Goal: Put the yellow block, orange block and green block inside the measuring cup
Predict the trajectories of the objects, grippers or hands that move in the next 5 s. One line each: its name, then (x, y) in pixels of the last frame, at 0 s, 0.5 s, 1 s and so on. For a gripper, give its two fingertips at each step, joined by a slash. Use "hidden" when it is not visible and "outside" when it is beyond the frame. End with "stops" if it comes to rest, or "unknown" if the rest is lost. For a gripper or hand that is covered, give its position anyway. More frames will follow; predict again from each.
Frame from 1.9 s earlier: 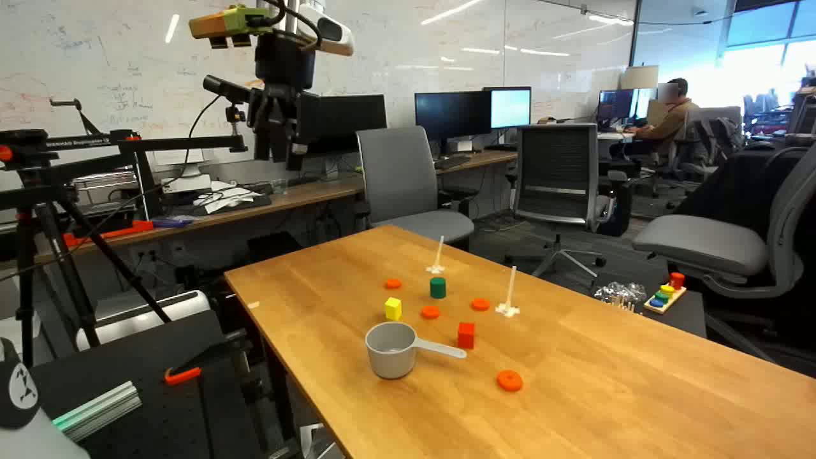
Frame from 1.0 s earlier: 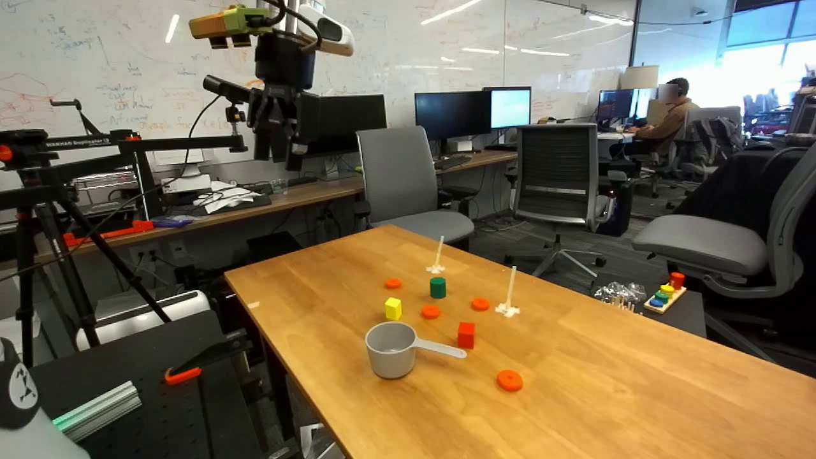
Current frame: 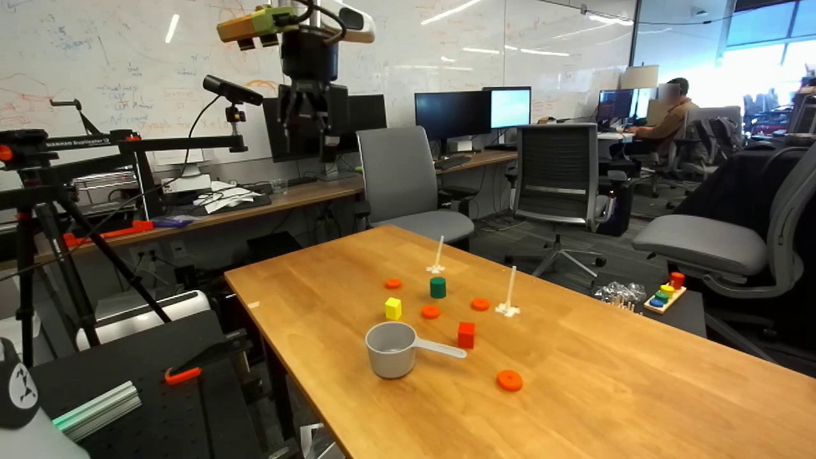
gripper: (327, 163)/(296, 156) (402, 170)/(371, 166) (404, 220)/(377, 215) (405, 259)/(375, 256) (402, 287)/(369, 286) (410, 288)/(379, 288) (411, 290)/(379, 290) (406, 304)/(375, 302) (403, 308)/(382, 305) (396, 314)/(385, 311) (393, 304)/(382, 301)

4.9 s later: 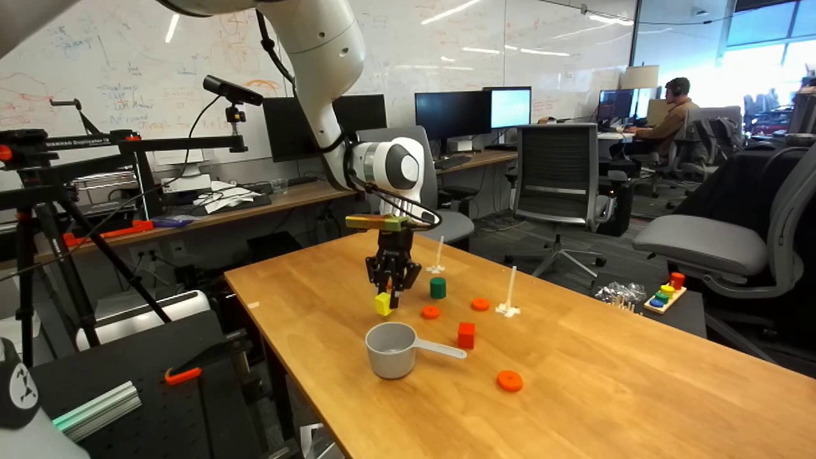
yellow block: (384, 303) (377, 289) (381, 287) (397, 304) (389, 306) (381, 309) (377, 315) (386, 314) (388, 317) (389, 331) (391, 344)
gripper: (393, 308)/(382, 305) (389, 277)/(378, 275) (389, 296)/(376, 293) (412, 310)/(399, 307) (413, 308)/(400, 305) (390, 315)/(378, 311) (389, 319)/(378, 316) (403, 316)/(391, 313) (399, 321)/(388, 318) (401, 330)/(378, 322) (421, 310)/(388, 303)

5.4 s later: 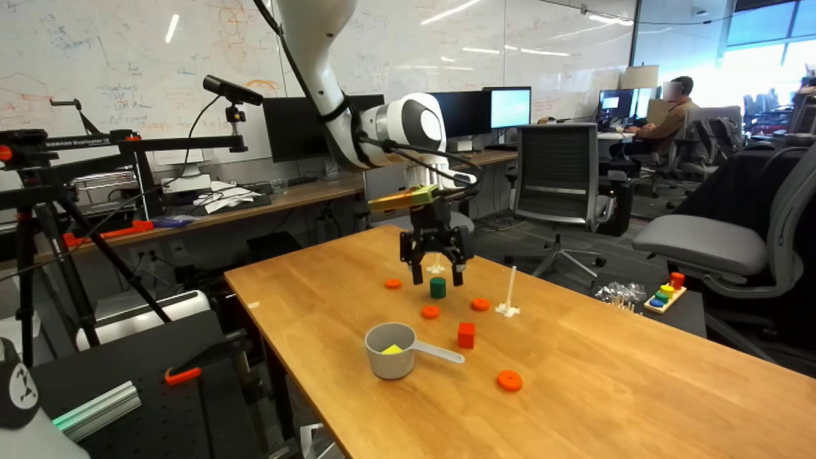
orange block: (465, 335) (465, 335) (465, 335) (465, 335) (465, 335) (465, 335) (465, 335) (465, 335) (463, 333) (449, 317) (424, 299)
gripper: (457, 286)/(420, 285) (497, 298)/(452, 299) (498, 317)/(455, 317) (485, 315)/(443, 316) (485, 329)/(441, 327) (483, 336)/(449, 334) (490, 331)/(445, 328) (482, 339)/(454, 337) (475, 340)/(458, 339) (455, 329)/(439, 328) (438, 297)/(423, 297)

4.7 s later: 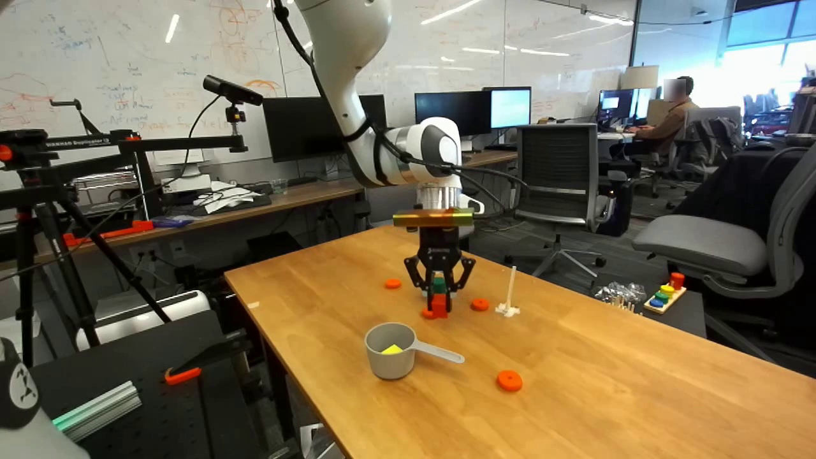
orange block: (439, 306) (411, 295) (379, 315) (376, 323) (393, 345) stops
gripper: (448, 313)/(433, 312) (419, 300)/(404, 299) (386, 320)/(370, 318) (383, 327)/(367, 325) (398, 329)/(365, 324) (421, 309)/(378, 305) (450, 272)/(412, 273) (458, 273)/(423, 275) (463, 278)/(430, 280) (456, 283)/(423, 284) (452, 287)/(421, 286)

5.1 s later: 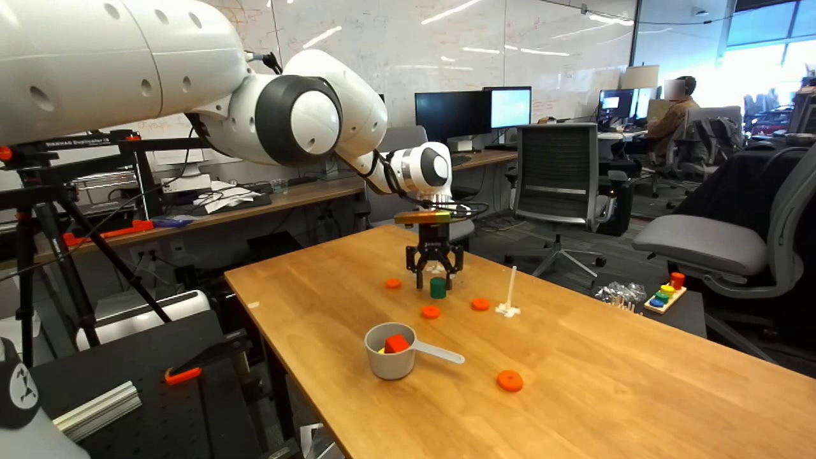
green cylinder block: (437, 288) (434, 287) (435, 277) (436, 265) (424, 275) (408, 288) (387, 299) (366, 313) (363, 326) (380, 309) (379, 329)
gripper: (449, 289)/(421, 288) (442, 293)/(427, 292) (444, 287)/(429, 286) (447, 271)/(432, 270) (435, 281)/(419, 281) (418, 295)/(402, 294) (398, 307)/(380, 306) (375, 324)/(354, 323) (378, 336)/(358, 334) (393, 317)/(375, 314) (400, 314)/(369, 311)

